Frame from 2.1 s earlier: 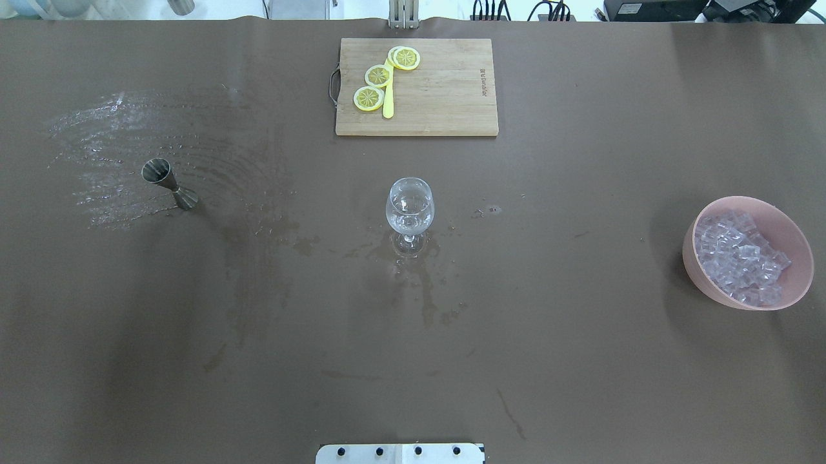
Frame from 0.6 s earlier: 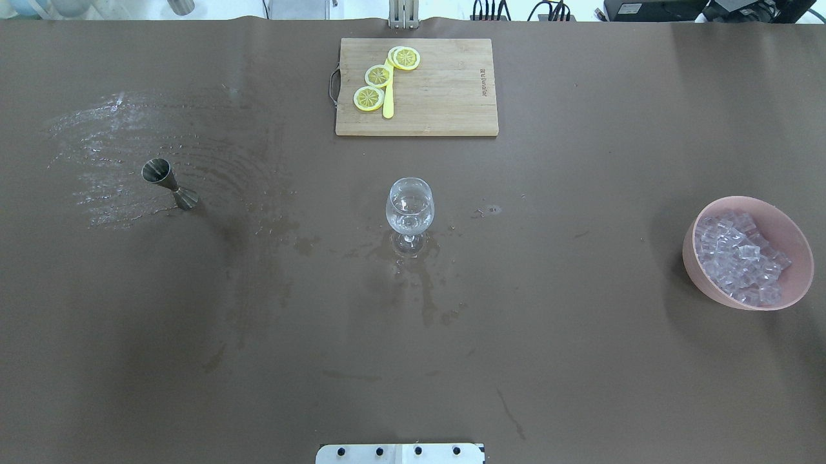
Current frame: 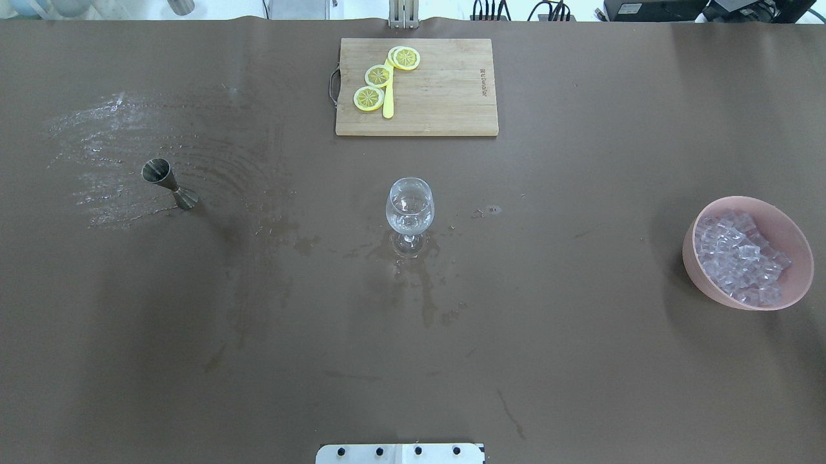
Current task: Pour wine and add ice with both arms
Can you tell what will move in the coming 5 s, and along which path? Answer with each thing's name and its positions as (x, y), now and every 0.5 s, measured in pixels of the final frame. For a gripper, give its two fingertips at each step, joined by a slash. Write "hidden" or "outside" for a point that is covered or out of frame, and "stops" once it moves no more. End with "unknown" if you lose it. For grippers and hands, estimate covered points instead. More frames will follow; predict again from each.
robot's left gripper: outside outside outside/(16, 102) (32, 105)/(73, 118) (63, 129)/(109, 140) (80, 157)/(130, 168) (113, 175)/(163, 183) (131, 175)/(181, 181) (143, 179)/(190, 183) (150, 182)/(196, 187) (154, 186)/(197, 190)

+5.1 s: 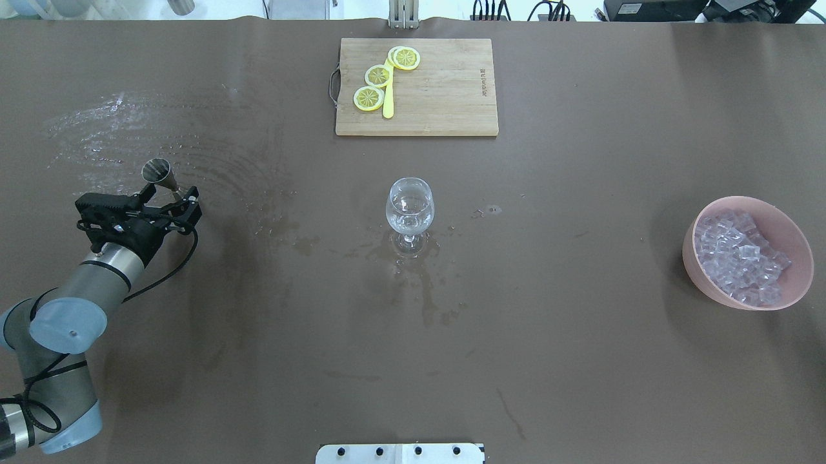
robot's left gripper: (155, 186)/(197, 190) (162, 185)/(194, 188) (167, 184)/(198, 188) (170, 185)/(200, 188) (170, 184)/(195, 188) (171, 184)/(195, 187) (173, 183)/(196, 186) (173, 182)/(196, 185) (169, 179)/(193, 182) (172, 179)/(186, 181) (177, 178)/(187, 179)

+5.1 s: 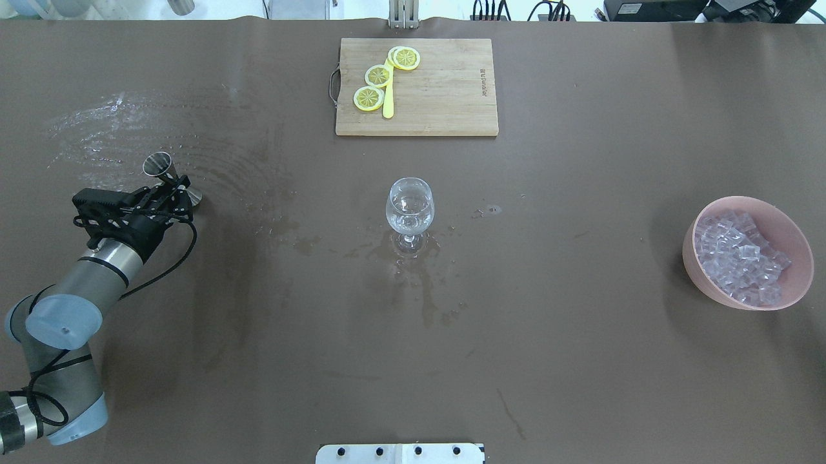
steel jigger: (173, 179) (197, 177) (222, 176) (255, 189) (285, 204) (315, 217) (348, 205) (358, 201) (367, 197) (371, 192) (371, 187)
robot's left gripper: (178, 177)/(188, 178) (190, 168)/(200, 170) (229, 171)/(239, 175) (280, 193)/(288, 200) (306, 220)/(312, 229) (321, 217)/(326, 228) (351, 207)/(356, 217) (360, 205)/(365, 216) (363, 202)/(368, 214) (365, 200)/(370, 211) (364, 193)/(369, 204)

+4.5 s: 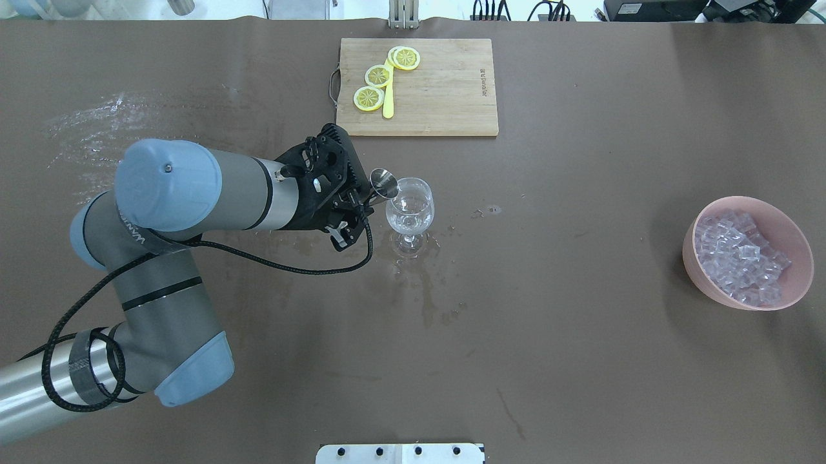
robot's left gripper: (365, 199)/(370, 211) (363, 192)/(368, 204) (362, 186)/(367, 198) (357, 180)/(362, 192) (363, 192)/(367, 204) (361, 189)/(365, 201) (359, 188)/(364, 200) (363, 182)/(367, 195) (360, 177)/(365, 190) (355, 170)/(359, 184) (354, 166)/(357, 180)

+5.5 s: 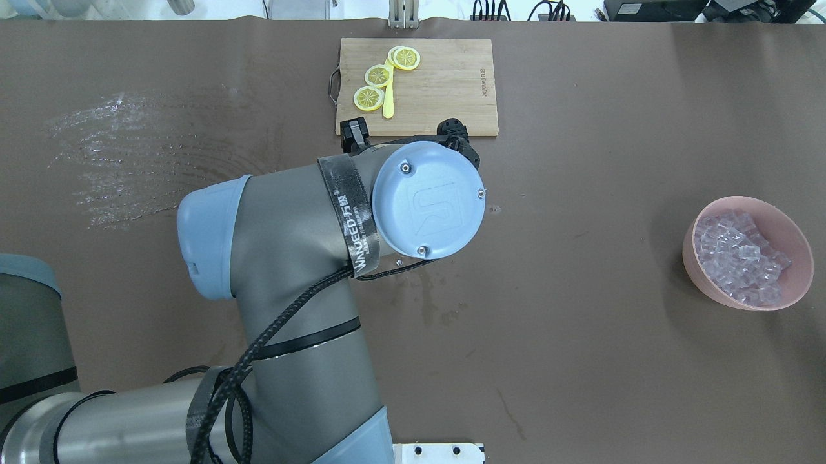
steel jigger: hidden hidden (354, 177) hidden hidden hidden hidden (233, 137) (180, 168) (141, 169) (122, 158)
robot's left gripper: (348, 165)/(351, 179) (347, 164)/(350, 179) (353, 165)/(356, 179) (364, 164)/(368, 179) (360, 161)/(365, 175) (315, 136)/(321, 149) (262, 129)/(269, 141) (228, 149)/(235, 158) (189, 173)/(196, 181) (155, 171)/(161, 178) (134, 153)/(141, 160)

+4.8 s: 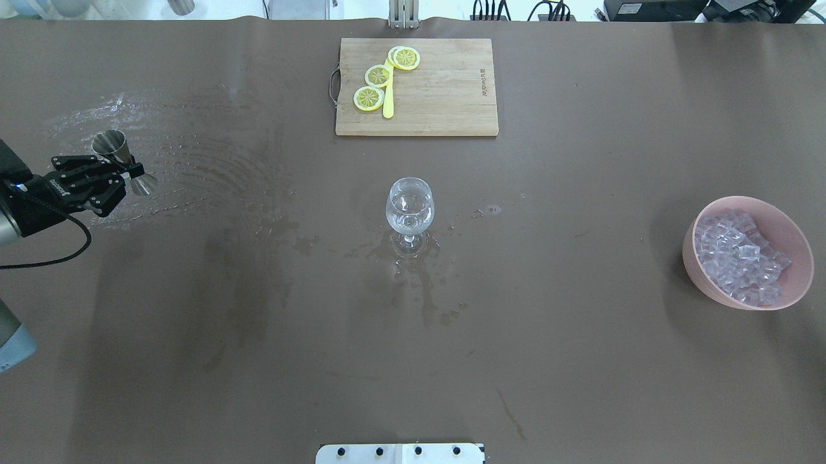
steel jigger: (124, 161) (120, 153) (119, 149) (118, 157) (124, 175) (125, 183) (127, 187) stops
robot's left gripper: (139, 161)/(146, 167) (131, 149)/(139, 154) (130, 148)/(138, 151) (125, 158)/(134, 161) (134, 176)/(144, 179) (133, 182)/(142, 185) (129, 183)/(142, 188) (122, 181)/(148, 192) (106, 182)/(148, 201) (87, 200)/(128, 221) (65, 236)/(101, 261)

